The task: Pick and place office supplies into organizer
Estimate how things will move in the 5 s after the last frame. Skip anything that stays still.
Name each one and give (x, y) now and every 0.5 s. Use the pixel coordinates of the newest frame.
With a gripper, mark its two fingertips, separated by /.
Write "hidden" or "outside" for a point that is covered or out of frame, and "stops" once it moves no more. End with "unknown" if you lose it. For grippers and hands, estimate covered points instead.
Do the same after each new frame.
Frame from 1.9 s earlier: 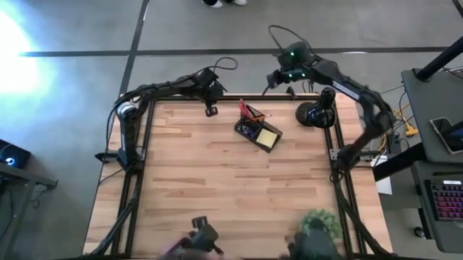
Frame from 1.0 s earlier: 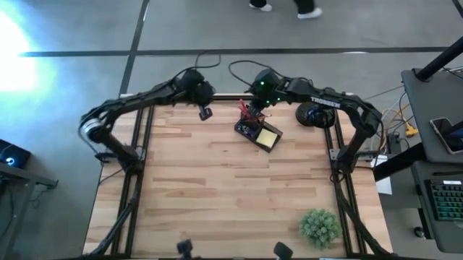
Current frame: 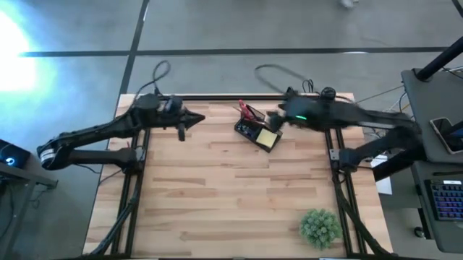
robot's left gripper: (204, 116)/(204, 116) (187, 127)/(187, 127) (177, 141)/(177, 141) (179, 130)/(179, 130) (180, 129)/(180, 129) (182, 131)/(182, 131) stops
robot's right gripper: (266, 115)/(276, 109) (292, 139)/(293, 128) (288, 158)/(286, 148) (300, 151)/(298, 142) (299, 153)/(299, 143) (300, 150)/(300, 140) (307, 142)/(307, 132) (318, 133)/(314, 124) (297, 159)/(296, 149) (289, 163)/(289, 152) (296, 135)/(299, 128)

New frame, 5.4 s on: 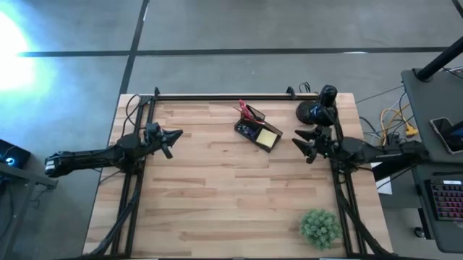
robot's left gripper: (184, 133)/(184, 133) (184, 133)/(184, 133) (184, 133)/(184, 133) (184, 133)/(184, 133) (184, 133)/(184, 133) (184, 133)/(184, 133) (184, 146)/(184, 146) (187, 149)/(187, 149) (184, 157)/(184, 157) (186, 159)/(186, 159) (187, 161)/(187, 161)
robot's right gripper: (292, 139)/(294, 132) (300, 133)/(300, 125) (295, 145)/(297, 133) (291, 166)/(289, 155) stops

